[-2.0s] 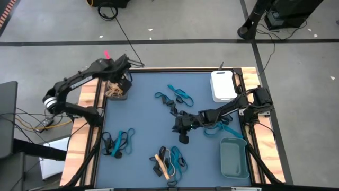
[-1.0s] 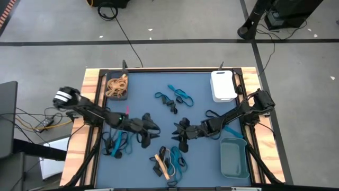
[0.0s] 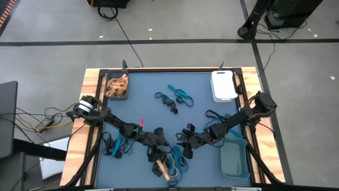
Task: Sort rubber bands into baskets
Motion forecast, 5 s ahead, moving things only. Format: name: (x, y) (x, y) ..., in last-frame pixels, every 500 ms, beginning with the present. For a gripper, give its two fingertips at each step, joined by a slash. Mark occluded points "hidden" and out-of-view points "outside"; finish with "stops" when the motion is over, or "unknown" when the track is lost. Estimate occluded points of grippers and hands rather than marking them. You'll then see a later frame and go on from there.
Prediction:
thin tan rubber band: (171, 165) (171, 166) (171, 167) (166, 156) (157, 130) (146, 108) (129, 96) (120, 93) (119, 92) stops
wide tan rubber band: (162, 168) (162, 168) (162, 168) (161, 167) (158, 163) (156, 160) stops
robot's left gripper: (168, 146)/(167, 153) (169, 148)/(168, 154) (167, 148)/(165, 155) (166, 147)/(166, 150) (161, 127)/(161, 128) (143, 93)/(143, 93) (122, 79)/(123, 79) (110, 80)/(111, 81) (107, 85)/(108, 85) (104, 82)/(106, 83) (113, 74)/(114, 74)

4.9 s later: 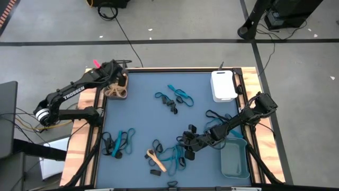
wide tan rubber band: (156, 160) (156, 160) (156, 160) (156, 160) (156, 160) (156, 160) (156, 160) (156, 160) (157, 160) (156, 161) (153, 153)
robot's left gripper: (112, 75)/(113, 75) (126, 74)/(127, 74) (117, 72)/(117, 72) (107, 85)/(107, 85) (111, 81)/(112, 81) (112, 82)/(118, 85) (139, 107)/(142, 112) (148, 137)/(147, 144) (150, 152)/(148, 157) (151, 152)/(149, 157) (151, 153)/(151, 153)

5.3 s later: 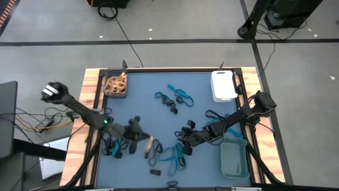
wide tan rubber band: (149, 144) (144, 104) (125, 81) (120, 79) (121, 80) (120, 80) stops
robot's left gripper: (151, 137)/(151, 137) (138, 94)/(138, 94) (121, 77)/(121, 77) (112, 77)/(112, 77) (111, 83)/(116, 83) (117, 77)/(122, 78) (138, 88)/(141, 92) (135, 87)/(139, 90) (123, 82)/(128, 84) (112, 82)/(117, 84) (117, 79)/(122, 81)

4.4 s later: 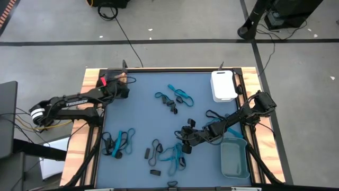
long black rubber band: (215, 115) (215, 115) (215, 115) (215, 115) hidden (215, 115) (215, 115) (215, 115) hidden hidden (220, 86)
robot's left gripper: (113, 83)/(118, 84) (114, 79)/(119, 81) (125, 80)/(130, 83) (141, 94)/(144, 98) (153, 108)/(155, 113) (159, 116)/(160, 122) (160, 119)/(161, 124) stops
robot's right gripper: (177, 138)/(178, 133) (177, 136)/(178, 131) (178, 134)/(179, 130) (186, 125)/(187, 123) (196, 114)/(198, 110) (205, 115)/(208, 111) (206, 117)/(208, 114) (207, 116)/(207, 116) (210, 96)/(210, 96) (221, 77)/(221, 77) (221, 82)/(222, 81)

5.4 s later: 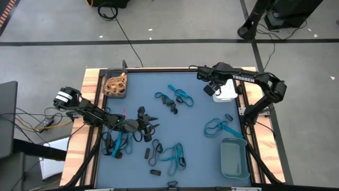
robot's right gripper: (217, 86)/(221, 81) (197, 96)/(200, 92) (177, 109)/(180, 105) (175, 116)/(178, 112) (176, 113)/(176, 112) (193, 101)/(193, 101) (219, 89)/(219, 89) (227, 92)/(229, 91) (222, 95)/(227, 91) (192, 102)/(196, 98) (184, 110)/(187, 105)

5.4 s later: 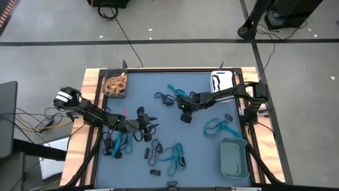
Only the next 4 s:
robot's left gripper: (158, 119)/(159, 124) (157, 119)/(159, 124) (156, 117)/(158, 122) (155, 110)/(158, 114) (156, 106)/(158, 110) (156, 100)/(158, 105) (158, 94)/(161, 102) (165, 99)/(167, 107) (165, 102)/(165, 103)
robot's right gripper: (185, 111)/(186, 108) (185, 108)/(185, 108) (201, 93)/(201, 93) (218, 89)/(219, 88) (223, 91)/(225, 90) (210, 90)/(217, 85) (202, 92)/(208, 87) stops

